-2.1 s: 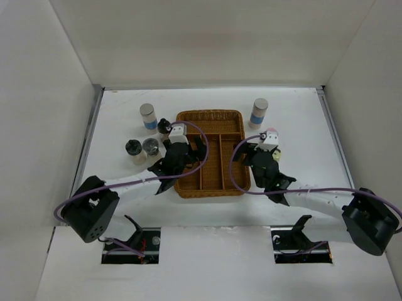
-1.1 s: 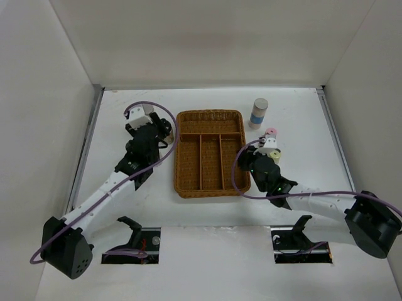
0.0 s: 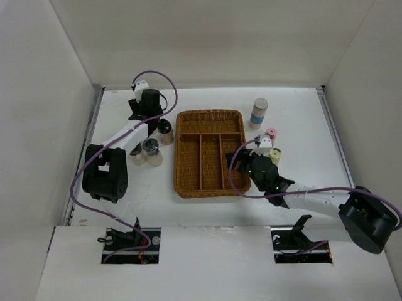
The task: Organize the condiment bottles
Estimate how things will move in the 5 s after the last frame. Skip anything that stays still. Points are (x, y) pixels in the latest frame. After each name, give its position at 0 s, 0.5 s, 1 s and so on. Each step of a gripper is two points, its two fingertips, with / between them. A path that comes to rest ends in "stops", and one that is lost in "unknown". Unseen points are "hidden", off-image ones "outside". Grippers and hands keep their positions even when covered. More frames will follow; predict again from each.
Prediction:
robot's left gripper: (142, 114)/(153, 110) (140, 97)/(155, 93) (183, 103)/(197, 103) (185, 111)/(202, 111) (171, 107)/(190, 104) (155, 124)/(174, 120) (158, 130)/(171, 128) (156, 119)/(170, 116) (183, 112)/(199, 112) (209, 112)/(223, 114) (205, 115)/(218, 117)
robot's right gripper: (227, 153)/(241, 153) (227, 154)/(241, 153) (230, 150)/(244, 150) (230, 150)/(245, 150) (230, 149)/(245, 150) (230, 150)/(245, 151) (230, 150)/(245, 151) (230, 150)/(245, 151) (232, 150)/(248, 151) (238, 147)/(254, 149) (238, 148)/(253, 150)

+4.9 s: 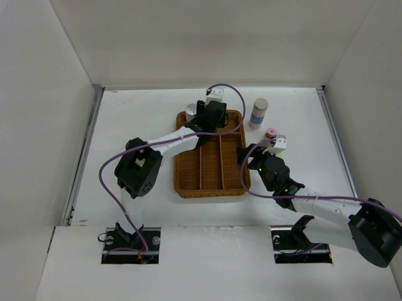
silver-lid blue-label jar: (258, 113) (258, 113) (258, 113) (258, 113) (258, 113) (258, 113) (241, 105) (230, 118) stops
robot's left gripper: (206, 115)/(219, 117) (205, 115)/(220, 116) (212, 113)/(229, 115) (192, 137)/(198, 137) (197, 145)/(203, 145) (202, 148)/(207, 149) (202, 148)/(208, 148) (200, 147)/(207, 147) (186, 143)/(201, 143) (149, 141)/(170, 135) (139, 149)/(161, 142)
robot's right gripper: (238, 148)/(253, 150) (238, 148)/(254, 149) (250, 145)/(254, 145) (260, 116)/(274, 120) (252, 106)/(271, 109) (257, 107)/(270, 108) (239, 98)/(253, 98) (227, 112)/(240, 112) (227, 113)/(245, 113) (250, 133)/(253, 133) (240, 147)/(254, 149)

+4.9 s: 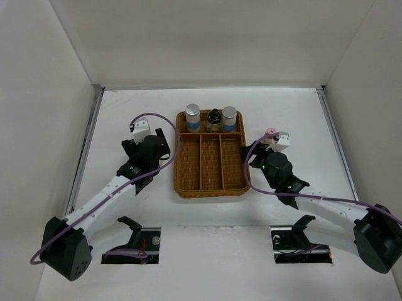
dark-capped grinder: hidden (136, 152) (136, 152) (136, 152) (136, 152) (136, 152) hidden hidden hidden hidden (189, 164)
robot's left gripper: (138, 149)/(160, 142) (141, 149)/(160, 143) (146, 141)/(161, 138) (176, 127)/(192, 126) (183, 132)/(198, 132) (180, 130)/(201, 130) (132, 140)/(153, 132) (123, 153)/(142, 143) (127, 149)/(141, 142) (164, 146)/(180, 144) (182, 158)/(197, 161)

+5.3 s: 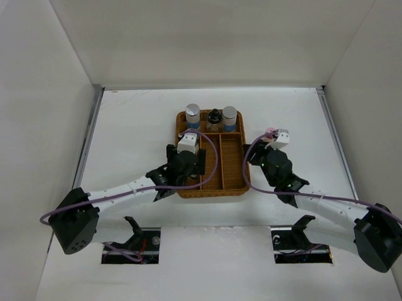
pink-capped bottle: (268, 139) (268, 139) (268, 139) (266, 139) (228, 131) (213, 142) stops
yellow-capped bottle: hidden (271, 160) (271, 160) (271, 160) hidden (271, 160) hidden hidden (271, 160) (256, 152) (233, 142)
robot's left gripper: (180, 156)/(201, 160) (161, 144)/(183, 142) (149, 155)/(167, 147) (150, 155)/(167, 146) (149, 155)/(166, 146) (148, 155)/(164, 146) (148, 155)/(165, 146) stops
robot's right gripper: (244, 144)/(253, 146) (264, 124)/(282, 130) (265, 128)/(282, 132) (268, 126)/(279, 129) (227, 124)/(238, 124) (207, 135)/(218, 133) (206, 137)/(222, 134) (270, 133)/(284, 137) (268, 151)/(280, 154) (259, 140)/(271, 142) (231, 136)/(242, 135)

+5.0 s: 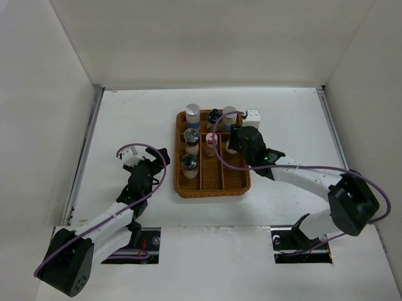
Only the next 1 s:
robot's right gripper: (231, 136)/(242, 135) (222, 137)/(240, 136) (249, 131)/(269, 135)

